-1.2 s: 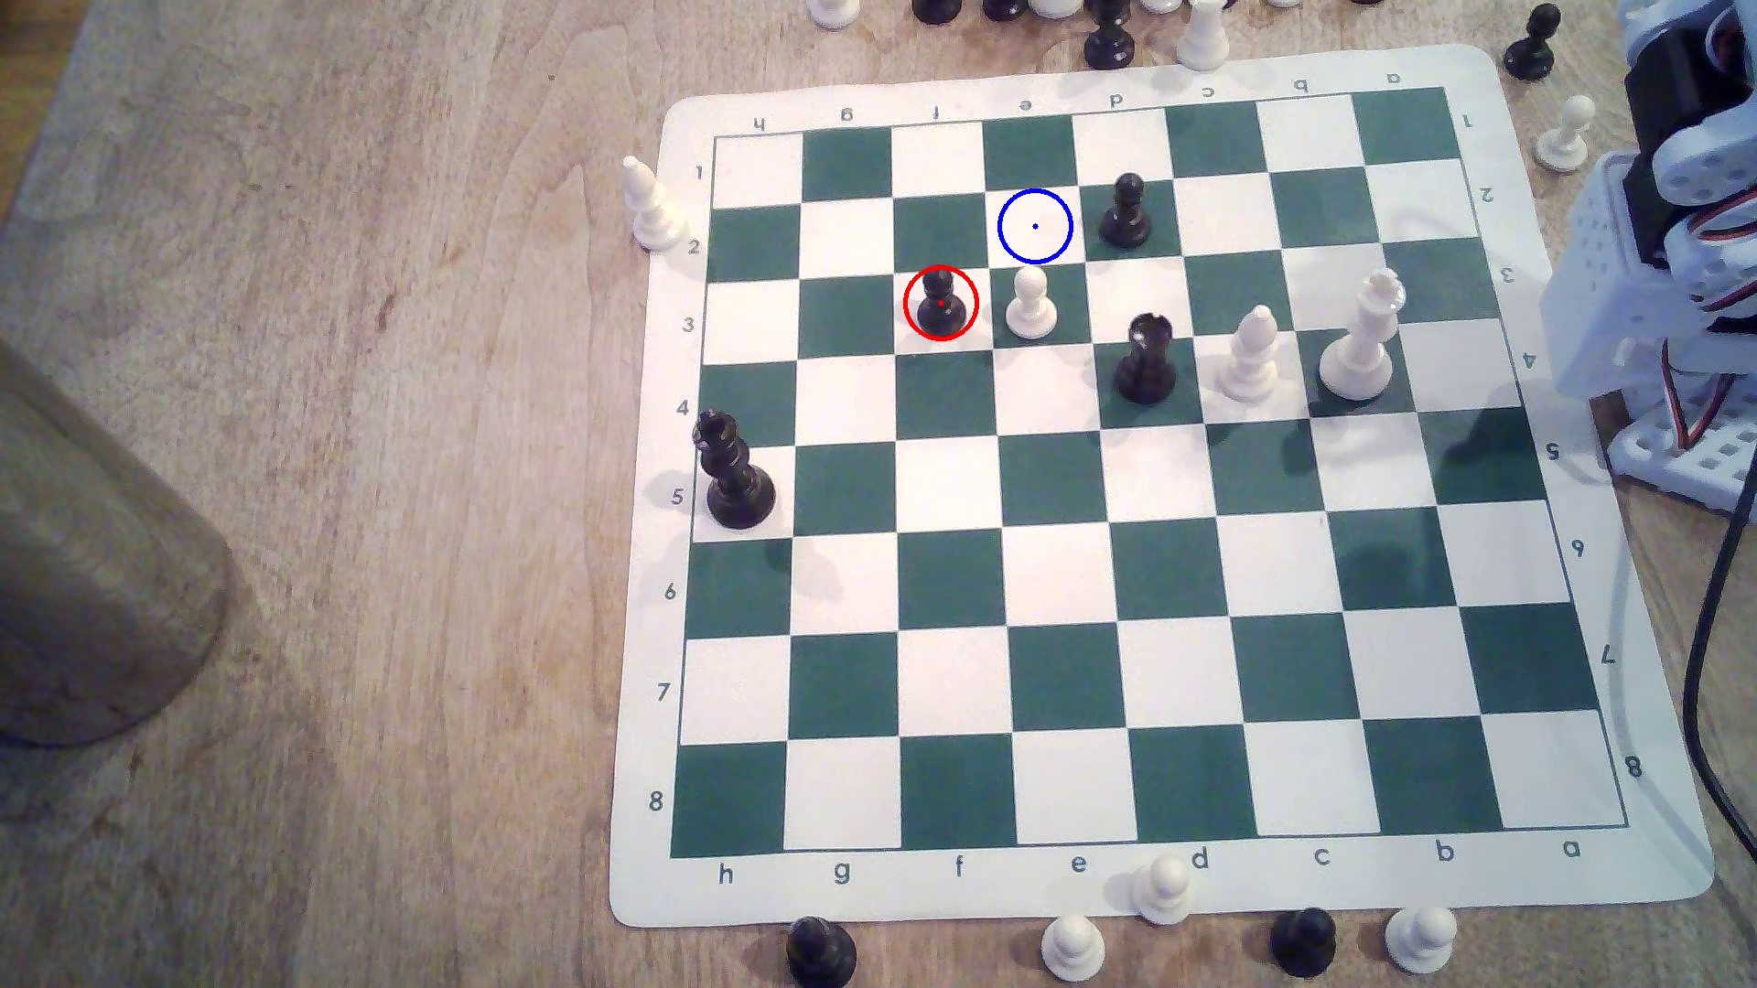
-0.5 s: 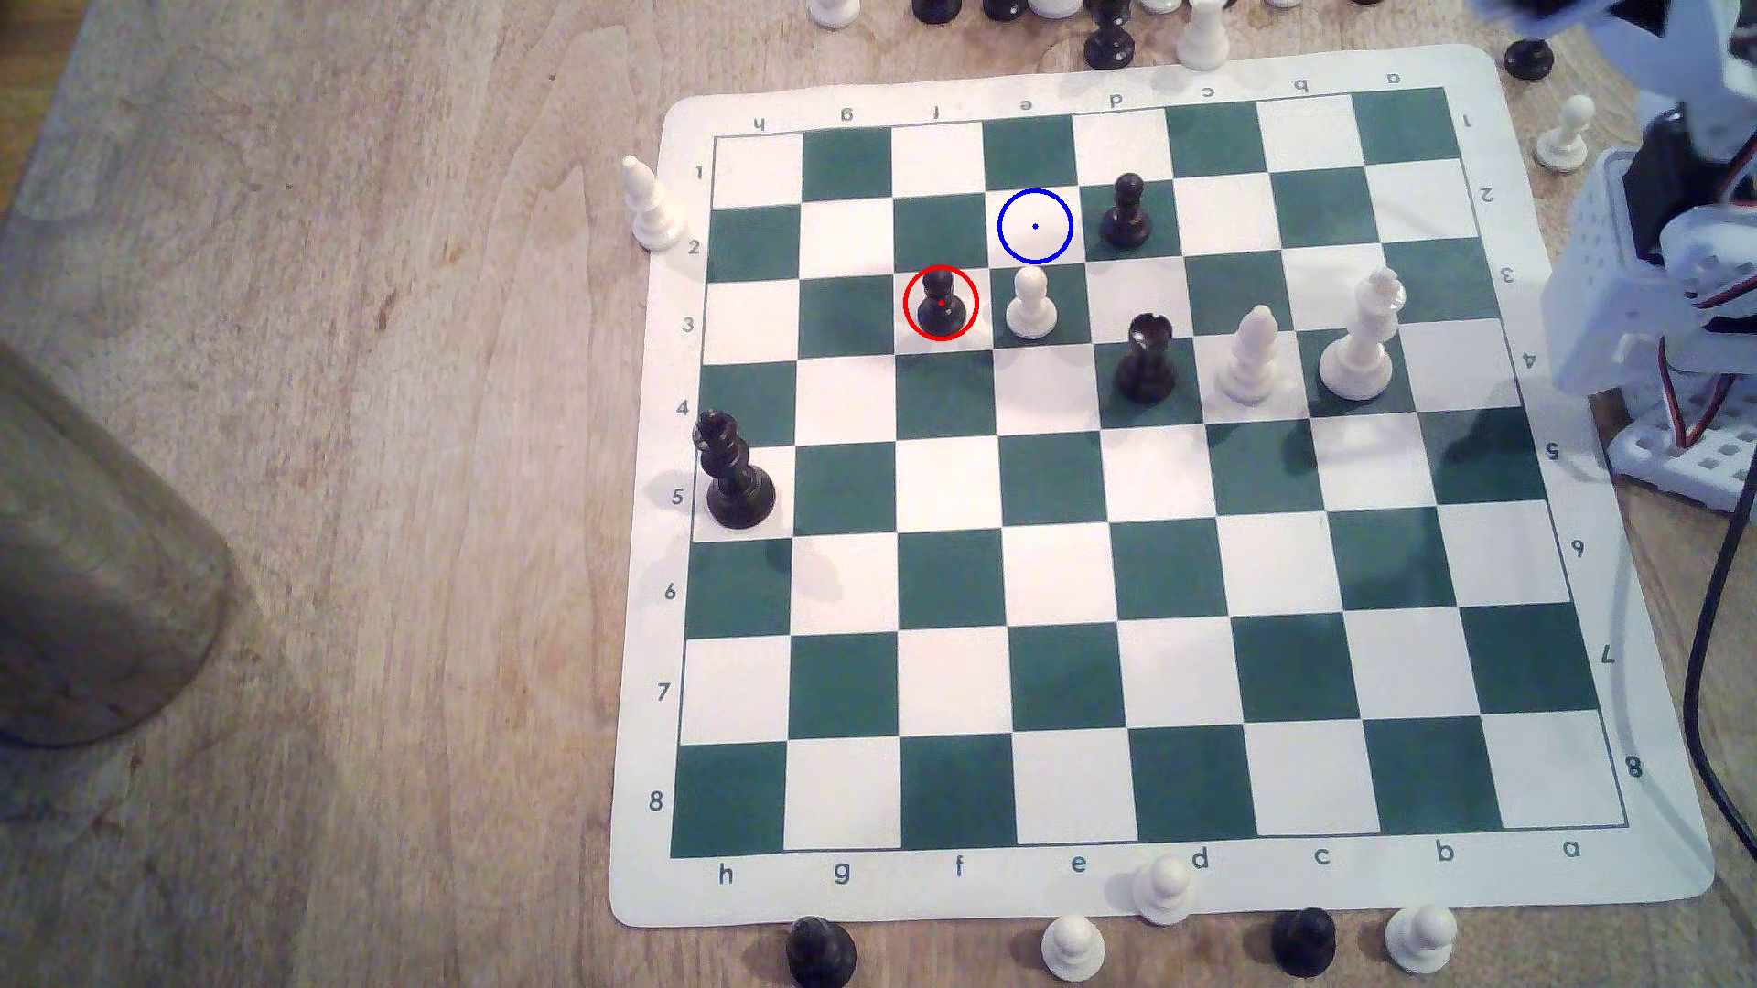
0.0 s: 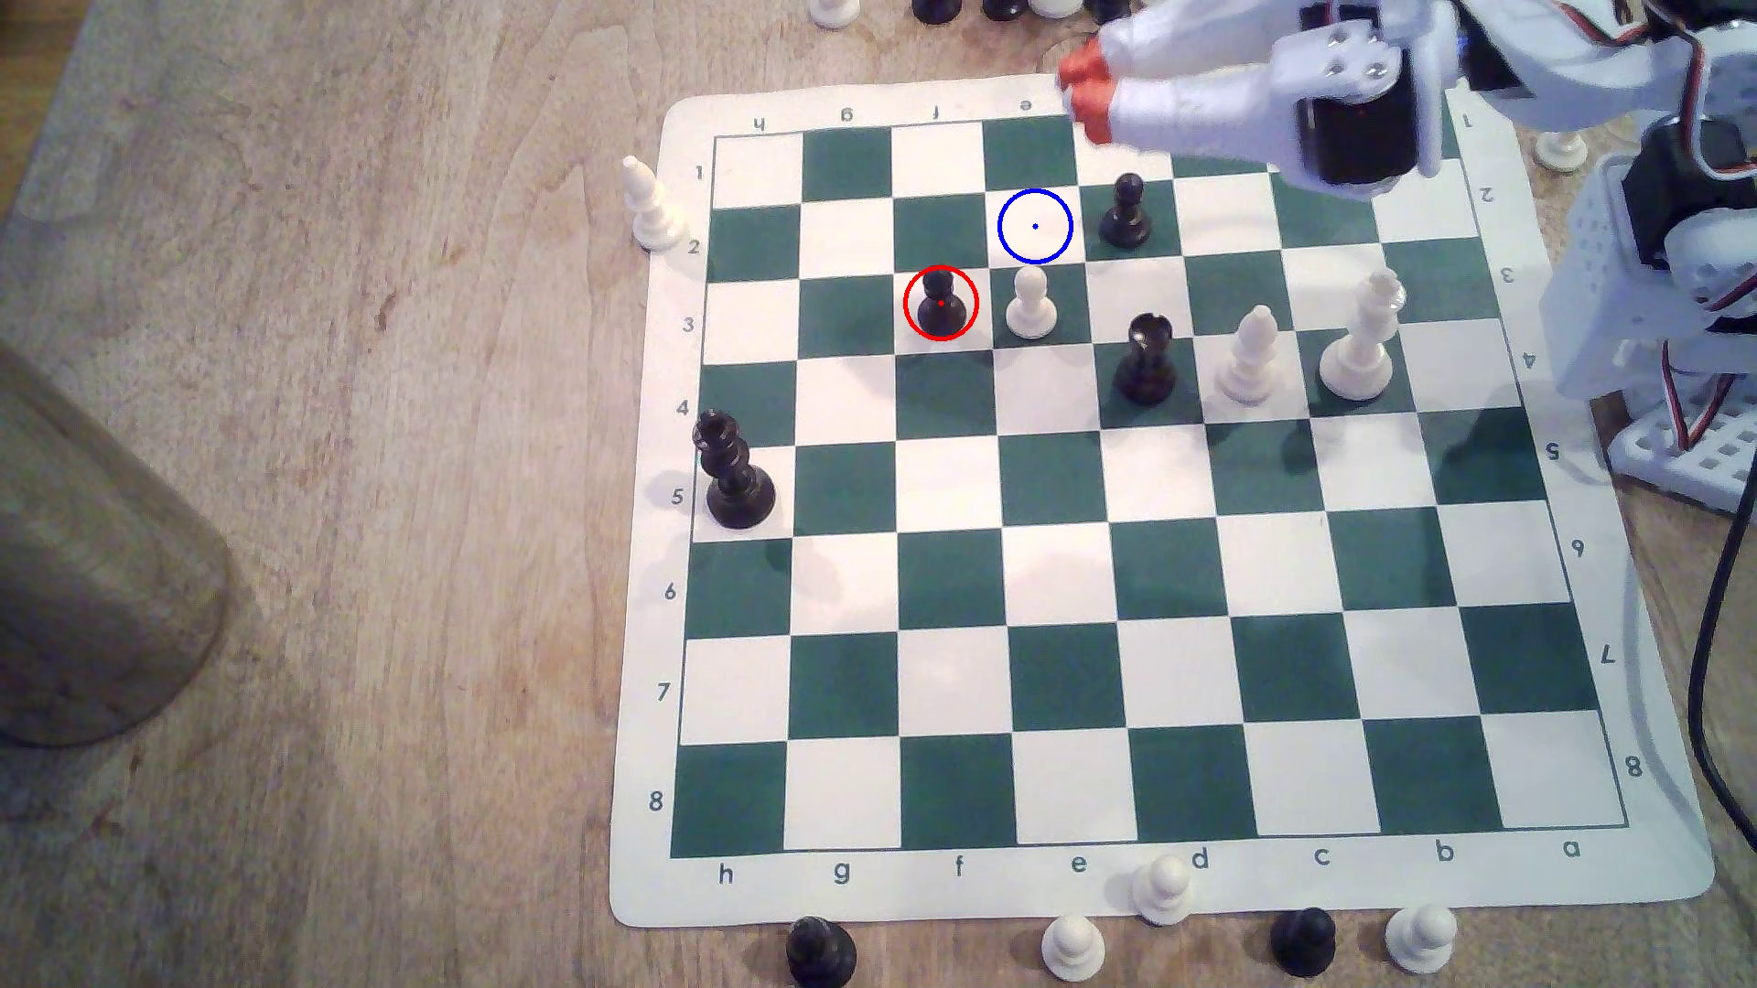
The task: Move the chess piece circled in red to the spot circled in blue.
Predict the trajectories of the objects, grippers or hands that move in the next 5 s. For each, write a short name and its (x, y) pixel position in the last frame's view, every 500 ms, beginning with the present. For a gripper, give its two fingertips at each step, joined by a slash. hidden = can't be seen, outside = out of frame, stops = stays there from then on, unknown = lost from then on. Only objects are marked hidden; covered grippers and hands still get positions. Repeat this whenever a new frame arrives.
black pawn: (939, 302) (939, 302) (939, 302) (939, 302) (939, 302) (940, 302) (941, 302) (947, 293) (975, 247) (1002, 201) (1019, 173)
gripper: (995, 90)/(995, 83) (973, 122)/(974, 113) (894, 139)/(903, 96) (879, 156)/(890, 117) (896, 200)/(905, 165) (868, 203)/(876, 174) (878, 215)/(884, 188) (875, 214)/(879, 195) (859, 201)/(861, 192) (882, 116)/(885, 107) (936, 93)/(939, 85)

